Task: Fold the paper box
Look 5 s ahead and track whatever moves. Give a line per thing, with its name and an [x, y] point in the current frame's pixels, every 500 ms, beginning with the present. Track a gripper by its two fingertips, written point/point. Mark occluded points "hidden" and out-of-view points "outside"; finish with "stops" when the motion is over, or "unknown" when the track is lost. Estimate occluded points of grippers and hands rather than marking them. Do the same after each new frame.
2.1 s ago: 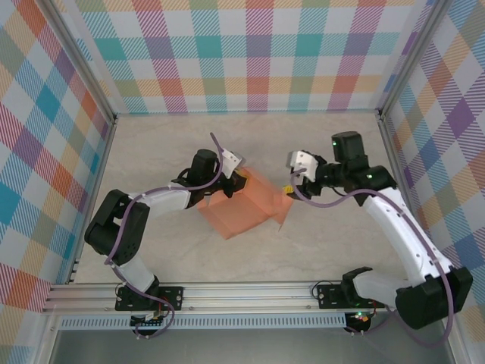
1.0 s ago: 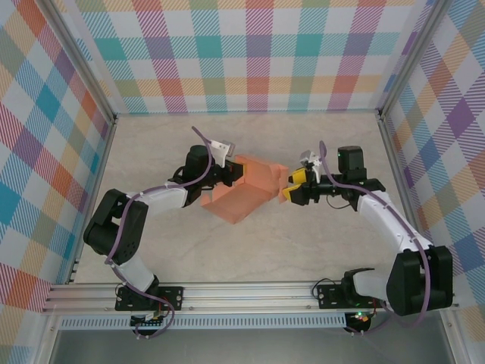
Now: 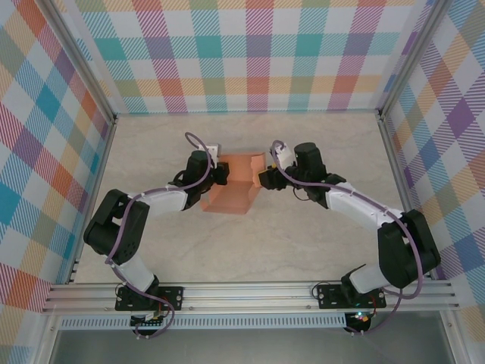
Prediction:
orange paper box: [235, 183] [236, 184] [238, 184] [242, 187] [245, 188] [248, 190] [250, 191] [249, 189] [254, 190] [256, 190] [257, 188]
robot's left gripper: [226, 166]/[228, 166] [224, 170]/[225, 170] [224, 170]/[225, 170] [226, 174]/[227, 174] [228, 176]/[229, 176] [227, 175]/[228, 175] [225, 173]/[226, 173] [223, 172]/[225, 172] [223, 172]/[225, 172] [227, 173]/[228, 173] [231, 172]/[232, 172]
robot's right gripper: [258, 175]/[268, 169] [259, 174]/[267, 169] [263, 174]/[270, 170] [262, 175]/[267, 172] [262, 176]/[269, 173] [259, 172]/[268, 171] [259, 182]/[267, 179] [262, 176]/[265, 175] [261, 172]/[263, 171] [265, 173]/[268, 173] [268, 171]/[278, 169]

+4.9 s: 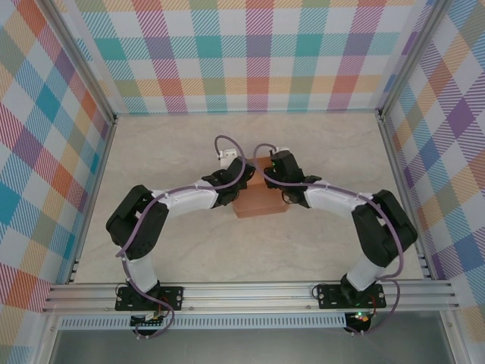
orange paper box: [258, 189] [252, 184] [253, 185] [255, 186] [254, 184] [250, 186] [262, 177] [262, 190] [258, 184] [252, 180] [247, 179]
robot's left gripper: [231, 172]/[232, 172] [228, 168]/[230, 168] [240, 166]/[241, 166] [244, 165]/[245, 165] [244, 165]/[245, 165] [239, 168]/[243, 169] [227, 161]/[239, 163] [223, 160]/[233, 168] [237, 164]/[246, 175] [241, 163]/[246, 167] [242, 162]/[245, 164]
robot's right gripper: [268, 172]/[275, 171] [287, 167]/[299, 162] [280, 172]/[285, 164] [279, 172]/[285, 166] [277, 171]/[281, 168] [271, 174]/[277, 172] [281, 168]/[287, 165] [283, 173]/[288, 165] [283, 168]/[289, 162] [276, 168]/[283, 162] [269, 168]/[277, 162]

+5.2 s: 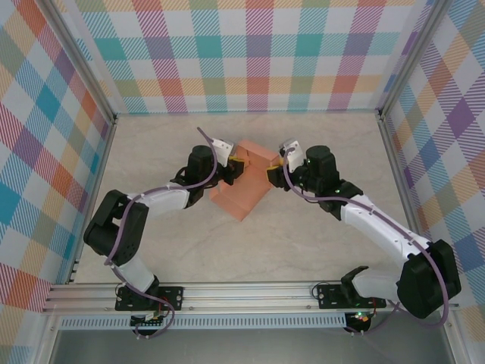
orange paper box: [246, 179] [241, 180] [237, 180] [238, 183] [237, 189] [237, 194] [239, 201] stops
robot's left gripper: [242, 161]/[245, 163] [241, 160]/[242, 160] [237, 159]/[239, 160] [243, 160]/[244, 161] [241, 168]/[242, 168] [237, 171]/[240, 172] [235, 172]/[246, 176] [227, 164]/[240, 169] [221, 152]/[235, 152] [229, 167]/[236, 166] [230, 167]/[235, 167]
robot's right gripper: [266, 169]/[274, 164] [263, 171]/[272, 165] [257, 173]/[266, 168] [258, 178]/[267, 172] [256, 188]/[265, 182] [256, 193]/[264, 187] [262, 200]/[269, 193] [261, 201]/[268, 194] [258, 200]/[265, 193] stops

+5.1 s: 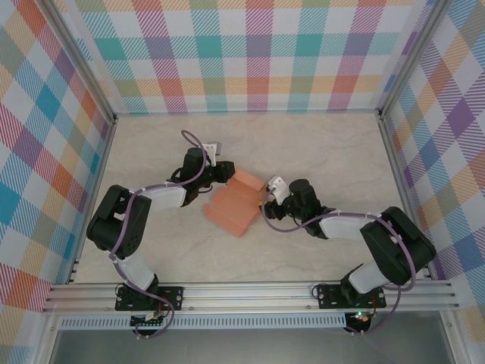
orange paper box: [237, 202] [244, 197] [255, 196] [255, 196] [255, 196] [257, 196] [258, 196] [258, 197] [258, 198] [262, 195] [263, 183]
robot's left gripper: [227, 166]/[233, 166] [221, 169]/[227, 169] [214, 180]/[224, 179] [213, 174]/[226, 176] [223, 177]/[234, 182] [225, 177]/[236, 182] [237, 152]/[250, 171] [245, 173]/[249, 191] [248, 176]/[250, 188] [249, 177]/[251, 184] [239, 176]/[245, 176]
robot's right gripper: [260, 203]/[270, 192] [266, 191]/[279, 185] [280, 160]/[294, 166] [273, 175]/[287, 178] [264, 166]/[277, 169] [261, 172]/[271, 173] [265, 163]/[277, 164] [281, 158]/[293, 159] [280, 158]/[292, 159] [280, 161]/[292, 162] [284, 158]/[298, 157]

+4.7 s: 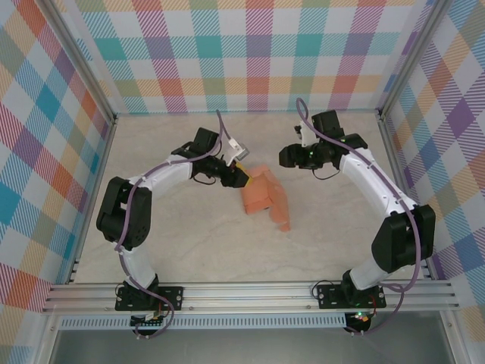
orange paper box: [264, 193] [263, 177] [260, 175] [256, 176] [253, 177] [251, 179] [250, 180] [247, 178] [250, 179] [254, 180] [257, 184]
robot's left gripper: [247, 175]/[250, 180] [234, 181]/[241, 177] [221, 190]/[231, 181] [206, 167]/[220, 163] [218, 149]/[232, 150] [225, 158]/[238, 161] [221, 160]/[237, 163] [203, 155]/[218, 145] [220, 164]/[230, 152] [224, 177]/[234, 166] [228, 181]/[239, 170]
robot's right gripper: [281, 161]/[294, 161] [286, 157]/[301, 157] [298, 171]/[312, 172] [286, 171]/[296, 174] [279, 152]/[287, 163] [270, 160]/[279, 170] [275, 159]/[287, 166] [280, 156]/[287, 173] [271, 165]/[276, 184] [270, 158]/[274, 175] [271, 165]/[276, 179]

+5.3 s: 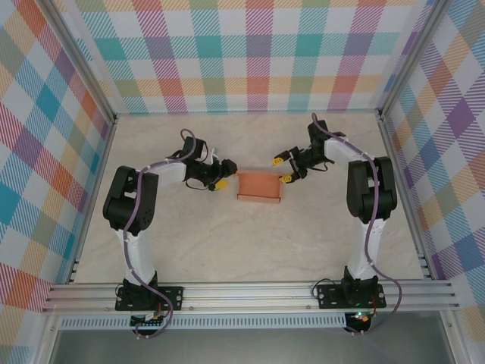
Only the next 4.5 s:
robot's left gripper: [228, 183]/[239, 174] [227, 190]/[240, 183] [224, 188]/[237, 181] [217, 176]/[230, 166] [225, 188]/[241, 184] [222, 191]/[240, 190] [222, 191]/[240, 190] [222, 189]/[239, 191] [224, 180]/[238, 187] [227, 174]/[239, 184]
robot's right gripper: [272, 166]/[278, 178] [276, 170]/[284, 181] [279, 173]/[289, 183] [284, 177]/[295, 185] [286, 182]/[298, 190] [279, 176]/[291, 182] [274, 189]/[283, 192] [282, 173]/[293, 174] [295, 176]/[308, 179] [291, 175]/[302, 178]

